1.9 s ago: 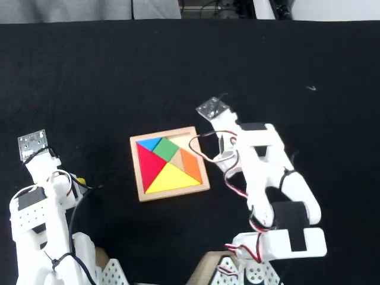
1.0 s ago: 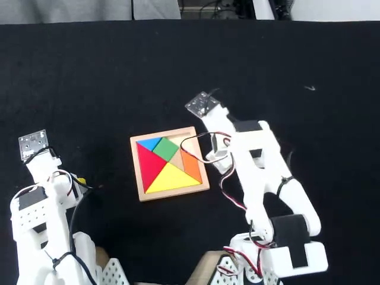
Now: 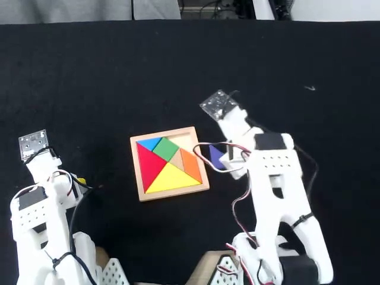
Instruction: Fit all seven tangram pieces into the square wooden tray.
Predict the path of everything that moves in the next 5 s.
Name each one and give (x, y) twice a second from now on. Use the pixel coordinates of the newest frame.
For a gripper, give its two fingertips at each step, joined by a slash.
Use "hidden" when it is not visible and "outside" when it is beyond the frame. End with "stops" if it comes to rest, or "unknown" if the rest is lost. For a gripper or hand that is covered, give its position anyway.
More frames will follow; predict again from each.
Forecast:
purple triangle tangram piece: (217, 158) hidden hidden hidden hidden hidden (252, 160) hidden hidden hidden hidden
right gripper: (229, 160)/(244, 148) (216, 167)/(232, 153) (209, 171)/(225, 157) (212, 171)/(227, 157) (219, 169)/(233, 157) (229, 164)/(244, 154) (239, 159)/(255, 150) (231, 159)/(246, 150) (230, 159)/(246, 150) (235, 158)/(250, 149) (238, 160)/(254, 151)

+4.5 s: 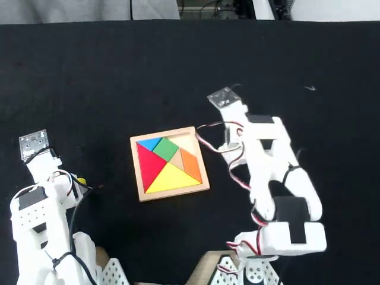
right gripper: (235, 158)/(250, 149) (238, 160)/(254, 151) (242, 162)/(258, 154) (244, 161)/(260, 153) (243, 157)/(259, 149) (242, 153)/(258, 145) (241, 156)/(257, 148) (239, 159)/(255, 151) (234, 156)/(250, 146) (234, 155)/(250, 145) (237, 155)/(253, 146)

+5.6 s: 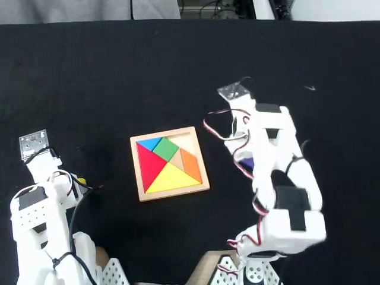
purple triangle tangram piece: (249, 160) (249, 159) (249, 161) (249, 161) (245, 159) (241, 159) (238, 167) (222, 170) (222, 167) (220, 162) (216, 157)
right gripper: (241, 156)/(257, 148) (235, 157)/(251, 148) (239, 160)/(254, 151) (239, 160)/(254, 151) (237, 157)/(250, 147) (236, 155)/(246, 143) (237, 155)/(244, 142) (242, 157)/(249, 144) (241, 159)/(251, 149) (232, 155)/(243, 147) (217, 139)/(230, 132)

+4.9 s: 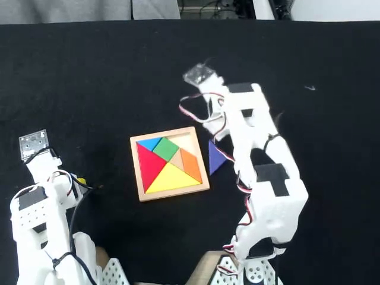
purple triangle tangram piece: (216, 157) (216, 157) (216, 157) (218, 159) (218, 161) (217, 161) (219, 159) (223, 154) (223, 154) (226, 154) (226, 153)
right gripper: (217, 137)/(229, 129) (218, 145)/(234, 140) (208, 151)/(226, 148) (212, 153)/(228, 149) (214, 152)/(230, 148) (213, 152)/(228, 145) (215, 151)/(229, 142) (218, 150)/(231, 140) (216, 159)/(230, 149) (218, 152)/(232, 144) (212, 148)/(225, 139)

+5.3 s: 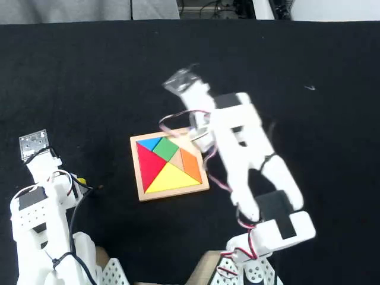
left gripper: (83, 179)/(59, 184) (83, 179)/(59, 184) (83, 179)/(59, 184) (82, 178)/(59, 183) (86, 152)/(60, 156) (98, 145)/(66, 148) (108, 150)/(77, 153) (115, 168)/(87, 170) (118, 189)/(91, 190) stops
right gripper: (201, 144)/(214, 134) (184, 146)/(197, 136) (183, 140)/(197, 130) (200, 133)/(215, 123) (245, 130)/(259, 123) (250, 125)/(257, 123) (241, 137)/(246, 136) (233, 159)/(238, 158) (232, 178)/(237, 177) stops

